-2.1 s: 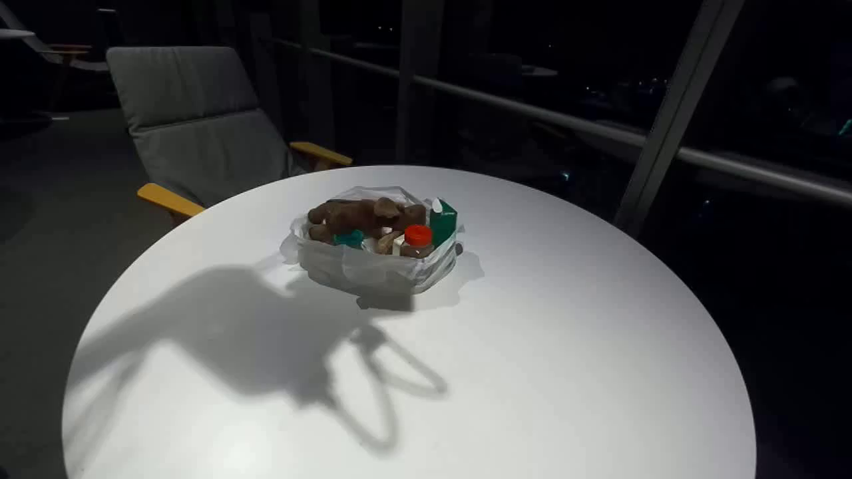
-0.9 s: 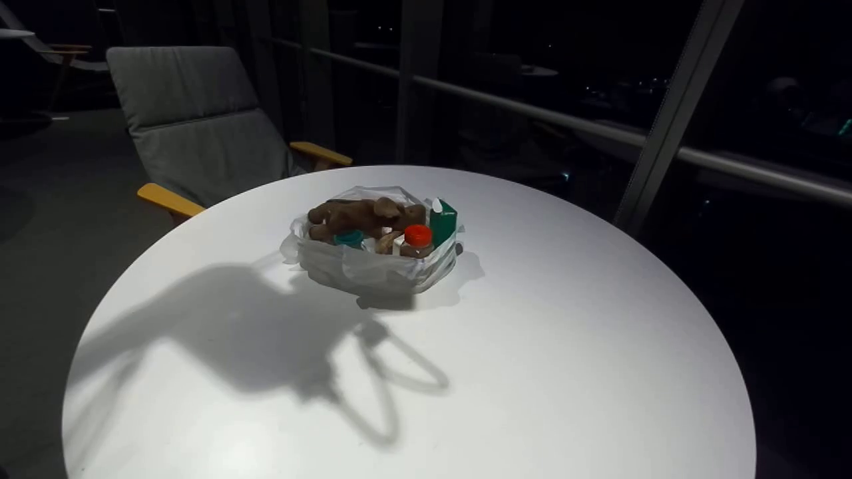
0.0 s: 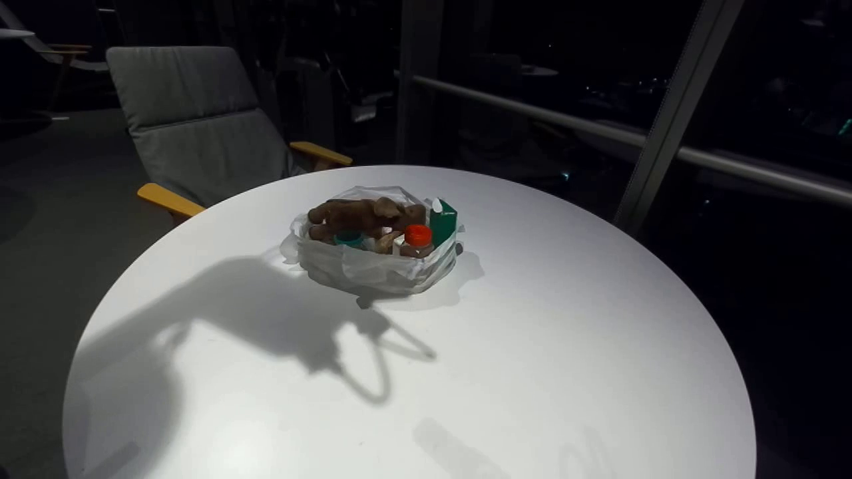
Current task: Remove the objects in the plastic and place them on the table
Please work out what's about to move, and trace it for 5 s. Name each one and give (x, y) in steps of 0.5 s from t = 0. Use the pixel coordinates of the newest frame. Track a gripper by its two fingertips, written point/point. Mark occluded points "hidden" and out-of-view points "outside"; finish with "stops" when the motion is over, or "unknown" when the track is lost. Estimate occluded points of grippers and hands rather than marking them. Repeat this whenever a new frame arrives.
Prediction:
spice jar with red cap: (415, 255) (415, 255) (415, 255) (415, 255) (415, 255) (414, 255) (413, 255) (404, 234) (422, 210) (472, 242) (469, 295)
gripper: (357, 143)/(296, 121) (388, 213)/(339, 199) (396, 224)/(355, 210) (414, 231)/(378, 214) (428, 240)/(393, 221) (434, 247)/(404, 231) (428, 247)/(410, 238) (419, 227)/(401, 218) (433, 194)/(416, 184) (491, 229)/(471, 214) (491, 290)/(474, 270)

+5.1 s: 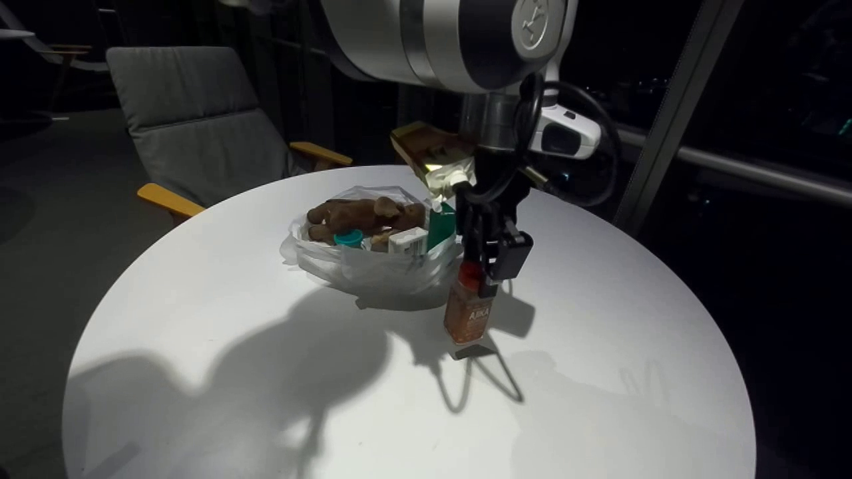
spice jar with red cap: (469, 302) (465, 317) (462, 331) stops
green carton: (441, 233) (441, 233) (441, 233) (441, 233) (441, 233) (441, 233) (441, 233) (441, 233) (439, 226) (447, 201) (479, 202)
gripper: (488, 297)/(472, 276) (479, 326)/(466, 303) (496, 297)/(466, 258) (447, 216)/(413, 193) (441, 195)/(406, 179) (444, 214)/(408, 200) (452, 219)/(417, 206) (455, 224)/(439, 218) (449, 218)/(439, 215) (450, 176)/(440, 173) (498, 176)/(486, 172)

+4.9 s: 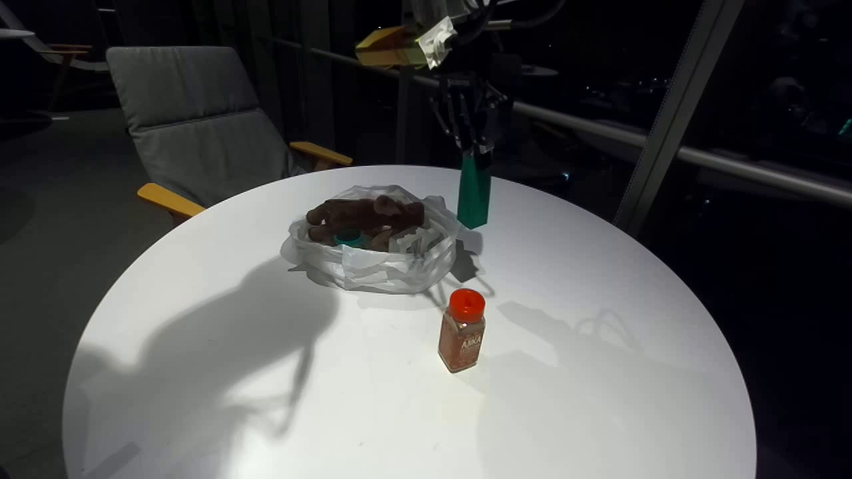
green carton: (474, 188) (494, 240) (503, 286) (506, 309) stops
gripper: (486, 168)/(475, 165) (518, 214)/(506, 209) (515, 272)/(504, 266) (524, 277)/(496, 260) (505, 217)/(465, 197) (406, 178)/(373, 162) (367, 200)/(345, 176) (385, 214)/(367, 189) (401, 222)/(385, 200) (398, 216)/(392, 208) (396, 210)/(395, 209)

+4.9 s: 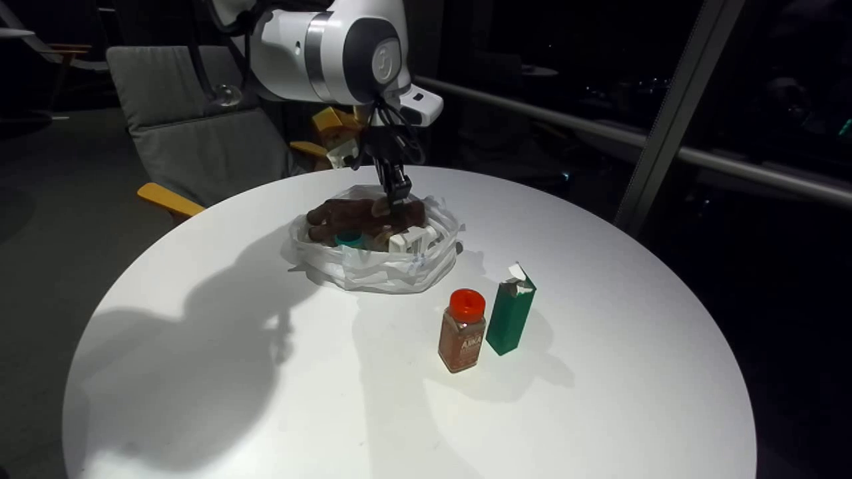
brown plush moose: (365, 220) (361, 197) (351, 165) (315, 154) (309, 226) (311, 317) (321, 397) (377, 397) (398, 406) stops
gripper: (397, 212)/(395, 211) (380, 175)/(378, 173) (351, 126)/(350, 124) (309, 91)/(307, 89) (264, 190)/(263, 186) (255, 305)/(254, 301) (366, 371)/(364, 366) (438, 367)/(436, 364) (463, 353)/(448, 337) (427, 247)/(396, 227) (362, 204)/(326, 188)

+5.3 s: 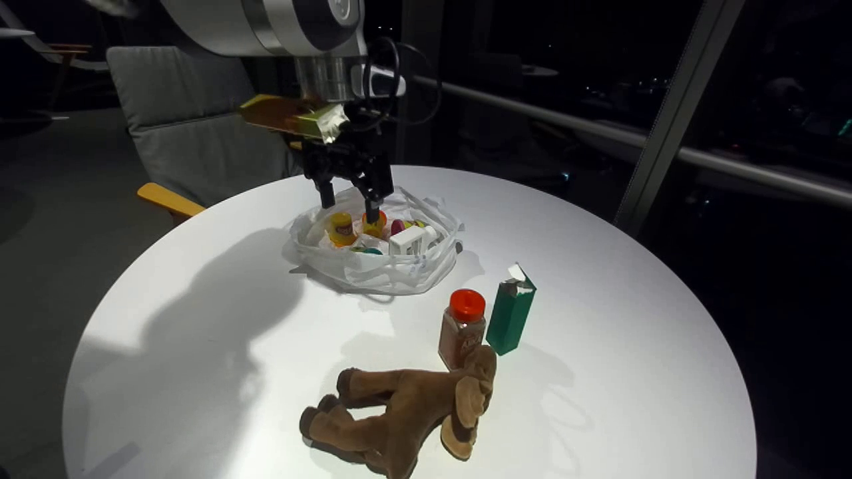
white plastic bottle: (411, 243) (411, 243) (411, 243) (415, 245) (416, 241) (403, 223) (391, 218) (382, 293) (358, 336) (361, 312) (362, 311)
gripper: (373, 221)/(331, 208) (388, 238)/(347, 225) (415, 245)/(376, 234) (431, 249)/(399, 241) (427, 250)/(412, 246) (411, 227)/(396, 223) (400, 212)/(385, 207) (388, 303)/(372, 291) (360, 348)/(344, 333) (364, 318)/(352, 301) (365, 319)/(352, 301)

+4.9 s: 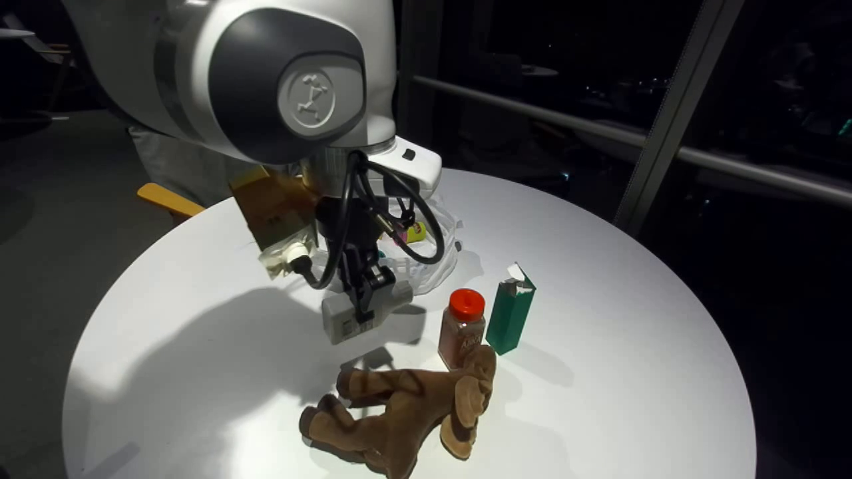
white plastic bottle: (365, 309) (344, 330) (337, 336) stops
gripper: (365, 319)/(353, 303) (378, 294)/(349, 261) (359, 239)/(327, 211) (363, 231)/(341, 202) (374, 250)/(364, 220) (367, 262)/(365, 233) (374, 271)/(374, 244) (382, 262)/(382, 251) (383, 259)/(383, 250) (381, 244)/(380, 222) (376, 246)/(377, 221)

